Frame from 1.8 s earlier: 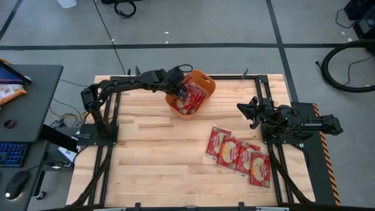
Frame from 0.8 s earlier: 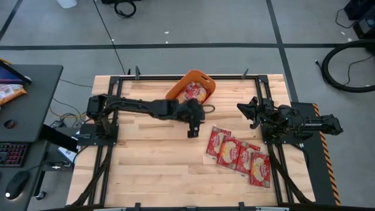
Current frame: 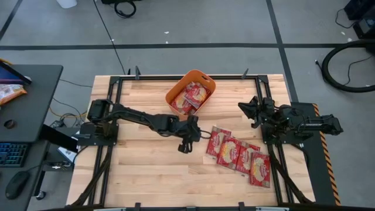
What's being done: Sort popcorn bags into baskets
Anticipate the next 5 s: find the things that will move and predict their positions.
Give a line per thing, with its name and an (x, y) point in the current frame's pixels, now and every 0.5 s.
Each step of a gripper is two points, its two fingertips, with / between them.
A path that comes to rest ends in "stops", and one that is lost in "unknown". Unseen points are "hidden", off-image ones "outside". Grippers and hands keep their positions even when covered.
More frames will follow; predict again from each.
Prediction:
robot's left gripper: (199, 136)/(198, 139) (194, 135)/(194, 137) (190, 137)/(189, 139) (176, 132)/(176, 134) (166, 122)/(166, 124) (158, 116)/(158, 118) (157, 118)/(157, 120) stops
robot's right gripper: (238, 104)/(238, 103) (237, 111)/(237, 110) (219, 117)/(218, 115) (213, 120)/(213, 118) (209, 129)/(209, 127) (210, 140)/(209, 135) (216, 147)/(213, 141) (223, 156)/(219, 150) (224, 153)/(220, 148) (226, 149)/(223, 146) (223, 144)/(223, 144)

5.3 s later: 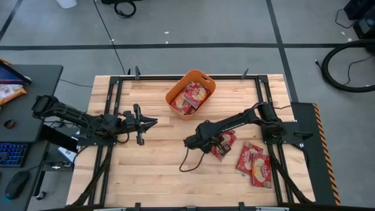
red popcorn bag: (219, 137) (209, 122) (199, 103) (195, 100) (194, 100) (195, 98) (196, 97) stops
red popcorn bag: (223, 145) (218, 135) stops
robot's left gripper: (158, 120)/(158, 121) (158, 120)/(158, 122) (158, 120)/(158, 122) (158, 120)/(158, 122) (159, 121)/(159, 123) (159, 122)/(159, 123) (159, 121)/(159, 122) (158, 117)/(158, 119) (152, 115)/(152, 117) (148, 112)/(148, 114) (142, 111)/(142, 112)
robot's right gripper: (219, 139)/(219, 138) (210, 123)/(210, 123) (202, 99)/(202, 99) (197, 94)/(197, 94) (192, 95)/(192, 95) (193, 96)/(193, 96) (198, 104)/(197, 99) (205, 125)/(205, 120) (214, 141)/(213, 134) (217, 147)/(216, 139) (217, 145)/(217, 139)

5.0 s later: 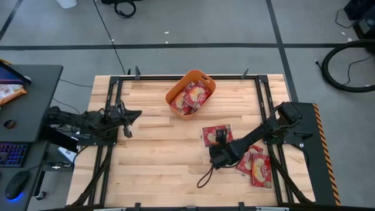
red popcorn bag: (217, 135) (218, 135) (217, 136) (216, 138) (215, 140) (215, 141) (215, 141) (215, 141) (219, 138) (221, 133) (222, 121)
robot's right gripper: (217, 145)/(217, 139) (218, 145)/(218, 145) (218, 133)/(218, 133) (220, 118)/(220, 118) (212, 134)/(212, 129) (212, 150)/(211, 143) (213, 153)/(212, 144) (215, 150)/(214, 146) (218, 146)/(218, 146) (219, 138)/(219, 138) (220, 124)/(220, 124)

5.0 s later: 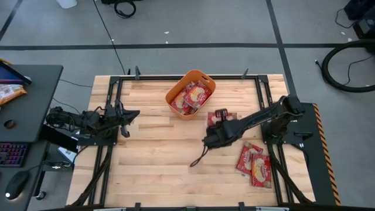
red popcorn bag: (222, 121) (210, 101) (190, 97) (193, 91) stops
red popcorn bag: (249, 159) (249, 159) (249, 159) (249, 159) (249, 159) (249, 159) (248, 159) (246, 158) (204, 138) (199, 137) (199, 137)
red popcorn bag: (261, 171) (261, 171) (261, 171) (261, 171) (261, 171) (261, 171) (261, 170) (258, 168) (217, 142) (214, 138) (215, 137)
robot's right gripper: (220, 124)/(220, 124) (209, 106)/(209, 106) (195, 99)/(195, 98) (200, 96)/(200, 93) (209, 114)/(208, 111) (232, 139)/(232, 135) (256, 158)/(257, 154) (249, 157)/(250, 154) (213, 137)/(213, 134) (207, 147)/(208, 142) (204, 146)/(206, 137)

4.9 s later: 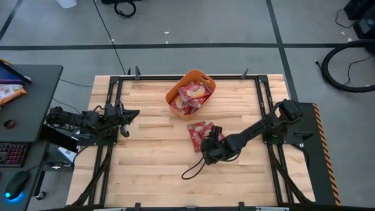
red popcorn bag: (214, 138) (215, 135) (216, 133) (217, 130) (218, 116) (217, 102) (199, 90) (196, 92) (196, 94) (197, 91) (197, 90)
robot's right gripper: (204, 146)/(206, 137) (209, 144)/(211, 138) (213, 142)/(213, 141) (217, 129)/(217, 129) (221, 117)/(221, 117) (220, 101)/(220, 101) (200, 87)/(200, 87) (191, 91)/(191, 91) (195, 91)/(194, 89) (198, 103)/(198, 98) (197, 134)/(197, 128)

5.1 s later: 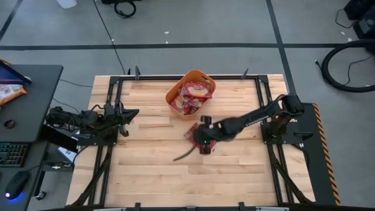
red popcorn bag: (200, 138) (200, 138) (200, 138) (201, 137) (208, 129) (208, 106) (196, 95) (195, 92) (194, 90) (194, 87) (195, 86)
robot's right gripper: (196, 138)/(196, 132) (195, 148)/(196, 141) (194, 148)/(195, 140) (198, 146)/(199, 142) (206, 136)/(206, 135) (209, 113)/(209, 113) (195, 102)/(195, 101) (199, 92)/(198, 88) (201, 105)/(201, 101) (206, 97)/(206, 94) (207, 91)/(207, 89)

